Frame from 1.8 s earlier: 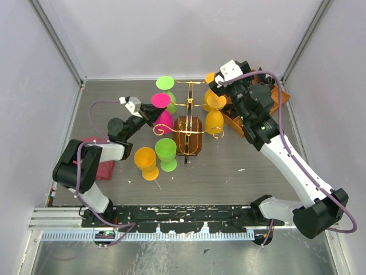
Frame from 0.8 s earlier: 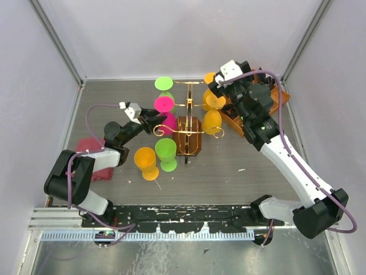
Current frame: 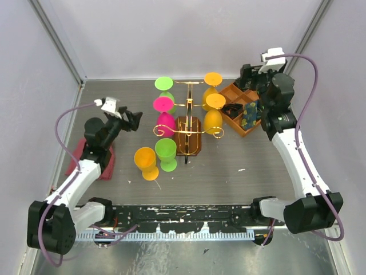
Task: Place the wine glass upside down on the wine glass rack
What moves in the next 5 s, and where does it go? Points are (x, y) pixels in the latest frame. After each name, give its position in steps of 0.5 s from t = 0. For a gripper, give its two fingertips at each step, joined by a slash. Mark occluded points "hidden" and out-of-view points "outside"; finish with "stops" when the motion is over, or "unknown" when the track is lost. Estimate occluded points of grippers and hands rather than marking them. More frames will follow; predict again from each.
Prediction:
orange wine glass: (146, 163) (146, 163) (146, 163) (146, 163) (138, 153) (119, 87) (159, 60) (176, 61) (180, 66) (183, 66) (193, 62)
robot's left gripper: (127, 107)/(142, 112) (133, 124)/(144, 132) (134, 148)/(144, 156) (135, 153)/(139, 156) (131, 149)/(131, 149) (100, 86)/(100, 86) (153, 49)/(153, 49) (160, 53)/(160, 53) (163, 59)/(163, 59) (153, 59)/(168, 71) (139, 67)/(159, 83)
robot's right gripper: (242, 69)/(265, 66) (253, 81)/(276, 83) (250, 85)/(272, 89) (252, 85)/(274, 89) (251, 85)/(273, 89) (241, 80)/(261, 82) (209, 66)/(228, 61) (200, 67)/(217, 58) (197, 66)/(208, 60) (205, 59)/(205, 58) (219, 52)/(219, 52)

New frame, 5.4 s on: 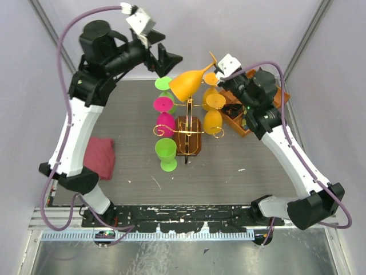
orange wine glass: (192, 80) (181, 91) (181, 89) (180, 89) (181, 88) (183, 82) (168, 75) (194, 136) (198, 142) (202, 147) (203, 147)
robot's left gripper: (166, 38)/(183, 58) (188, 60)/(199, 78) (192, 69)/(199, 82) (194, 76)/(196, 79) (195, 76)/(196, 78) (191, 70)/(192, 71) (174, 61)/(176, 62) (201, 126)/(202, 128) (208, 140)/(209, 141) (206, 137)/(208, 138) (206, 137)/(208, 138)
robot's right gripper: (215, 63)/(215, 63) (203, 67)/(203, 66) (201, 65)/(201, 65) (201, 66)/(201, 66) (201, 67)/(201, 67) (202, 74)/(210, 64) (223, 64)/(240, 54) (255, 49)/(274, 46) (259, 53)/(279, 51) (261, 56)/(281, 54) (262, 57)/(284, 55)

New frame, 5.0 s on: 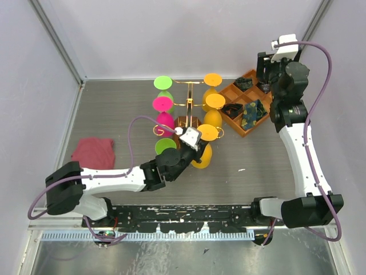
orange wine glass: (203, 147) (209, 143) (214, 145) (217, 148) (220, 150) (220, 150) (219, 151) (218, 151) (218, 151) (219, 150) (222, 150)
robot's left gripper: (206, 137)/(208, 138) (211, 134)/(213, 134) (218, 135)/(220, 136) (221, 140)/(223, 141) (226, 143)/(227, 145) (210, 142)/(219, 152) (189, 143)/(202, 159) (152, 149)/(170, 162) (136, 148)/(158, 151) (138, 147)/(159, 145) (147, 148)/(161, 146)
robot's right gripper: (262, 57)/(284, 55) (264, 58)/(285, 55) (264, 59)/(286, 56) (264, 60)/(286, 57) (264, 61)/(286, 58) (263, 61)/(287, 57) (257, 56)/(283, 52) (253, 56)/(278, 54) stops

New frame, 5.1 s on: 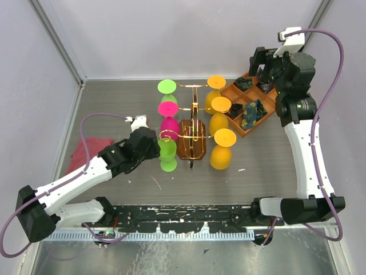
green wine glass: (166, 154) (160, 154) (132, 132) (131, 93) (156, 56) (169, 60) (173, 61) (175, 65) (174, 74) (168, 85) (165, 91)
robot's left gripper: (149, 148)/(159, 147) (152, 149)/(152, 149) (114, 128)/(114, 128) (106, 73)/(106, 73) (138, 53)/(138, 53) (149, 56)/(149, 56) (151, 59)/(154, 59) (128, 81)/(147, 82) (154, 52)/(173, 62) (172, 68)/(186, 79) (178, 74)/(183, 78)
robot's right gripper: (252, 58)/(276, 56) (252, 58)/(276, 56) (245, 58)/(267, 56) (221, 59)/(241, 54) (207, 57)/(224, 48) (191, 62)/(206, 52) (194, 55)/(195, 55) (206, 48)/(206, 48) (193, 55)/(193, 54) (190, 58)/(190, 58) (184, 64)/(184, 64)

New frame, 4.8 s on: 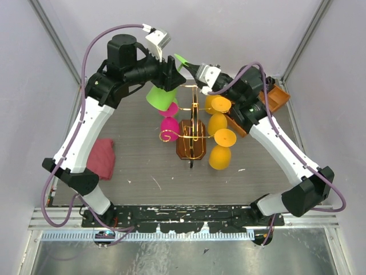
green wine glass: (165, 90) (166, 93) (149, 89) (139, 107) (139, 136) (146, 149) (162, 158) (168, 152) (166, 149) (161, 146) (158, 144)
robot's left gripper: (175, 71)/(186, 79) (181, 76)/(181, 76) (158, 69)/(158, 69) (136, 92)/(136, 92) (143, 124)/(143, 124) (147, 136)/(147, 136) (168, 149)/(168, 149) (173, 143)/(173, 143) (174, 140)/(174, 140) (170, 134)/(170, 134) (160, 136)/(160, 136)
robot's right gripper: (184, 64)/(184, 64) (184, 67)/(185, 66) (187, 69)/(197, 53) (195, 59)/(208, 46) (200, 56)/(214, 44) (201, 56)/(215, 44) (203, 56)/(216, 44) stops

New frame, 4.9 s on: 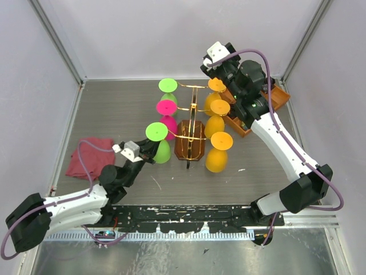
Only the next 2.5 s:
robot's left gripper: (160, 134)/(160, 134) (167, 140)/(167, 140) (158, 137)/(166, 143) (140, 142)/(157, 152) (122, 130)/(143, 132) (110, 90)/(132, 88)
robot's right gripper: (206, 57)/(219, 45) (205, 58)/(219, 46) (204, 59)/(220, 45) (203, 60)/(221, 45) (208, 48)/(229, 37) (232, 45)/(257, 39)

